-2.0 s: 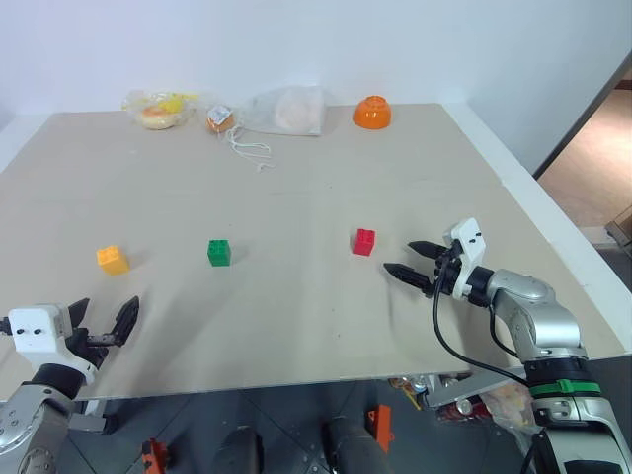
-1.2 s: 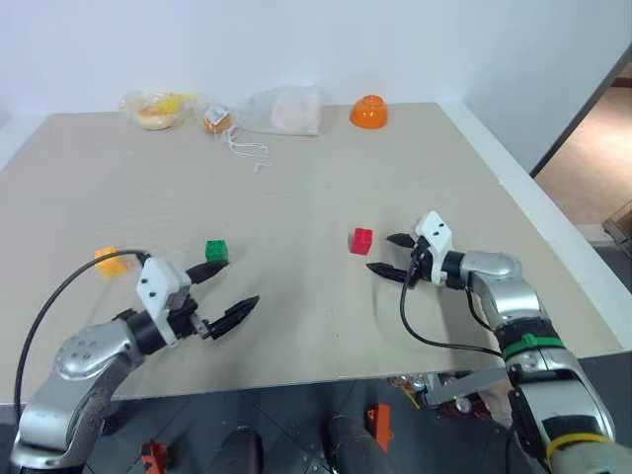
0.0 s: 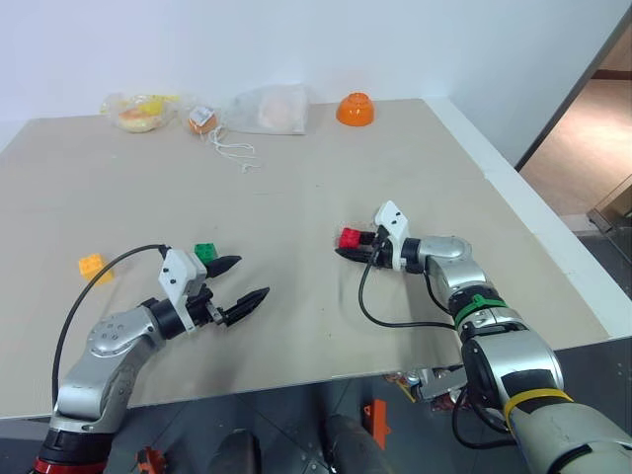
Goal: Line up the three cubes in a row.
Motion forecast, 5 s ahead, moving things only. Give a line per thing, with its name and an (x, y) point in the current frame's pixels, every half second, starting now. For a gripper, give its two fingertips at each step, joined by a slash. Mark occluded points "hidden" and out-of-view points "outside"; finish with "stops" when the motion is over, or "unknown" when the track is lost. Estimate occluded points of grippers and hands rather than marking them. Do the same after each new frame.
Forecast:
red cube: (349, 240) (348, 270) (339, 282) (336, 283) (337, 283) stops
green cube: (205, 256) (205, 256) (205, 256) (205, 256) (208, 255) (214, 253) (217, 250) (215, 253) (244, 264) (262, 276) (274, 283)
yellow cube: (96, 269) (96, 268) (96, 268) (96, 268) (98, 266) (108, 262) (113, 259) (109, 261) stops
left gripper: (242, 258)/(270, 287) (237, 266)/(260, 301) (238, 276)/(254, 318) (226, 268)/(246, 307) (200, 273)/(231, 290) (187, 269)/(224, 278) (196, 253)/(235, 257) (203, 253)/(233, 252) (238, 258)/(262, 270) (264, 269)/(277, 287) (278, 276)/(287, 297)
right gripper: (348, 235)/(335, 250) (346, 264)/(335, 283) (335, 274)/(326, 297) (324, 268)/(323, 305) (358, 208)/(353, 247) (352, 211)/(343, 249) (352, 212)/(342, 249) (353, 210)/(342, 249) (354, 215)/(345, 252) (378, 243)/(372, 283) (388, 255)/(382, 295)

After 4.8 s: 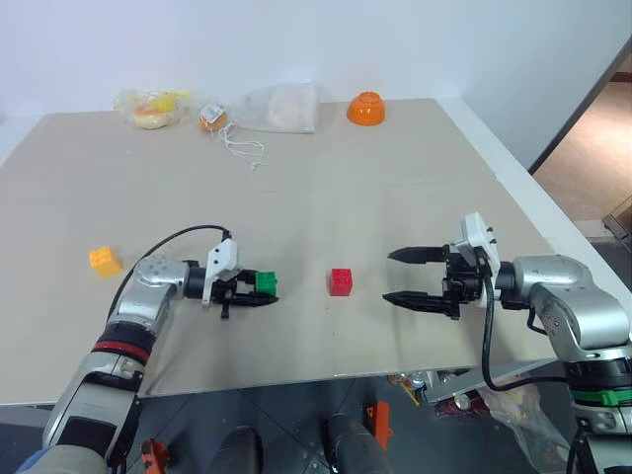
green cube: (266, 284) (285, 280) (284, 283) (281, 283) (280, 283) (279, 283) (279, 282) (280, 282) (280, 282) (295, 294) (293, 294)
yellow cube: (105, 262) (107, 261) (106, 261) (102, 263) (101, 264) (101, 263) (103, 261) (108, 259) (169, 261) (266, 288) (248, 292)
left gripper: (271, 277)/(279, 298) (289, 275)/(298, 294) (293, 266)/(298, 302) (234, 268)/(244, 305) (169, 282)/(203, 289) (115, 280)/(159, 278) (85, 270)/(133, 266) (93, 257)/(131, 253) (160, 256)/(183, 258) (267, 279)/(280, 296) (252, 283)/(263, 301)
right gripper: (387, 256)/(382, 296) (389, 253)/(381, 292) (388, 252)/(380, 291) (381, 232)/(372, 272) (341, 215)/(336, 258) (320, 212)/(317, 256) (312, 211)/(308, 256) (313, 210)/(309, 255) (317, 211)/(311, 255) (332, 213)/(324, 255) (335, 214)/(327, 255)

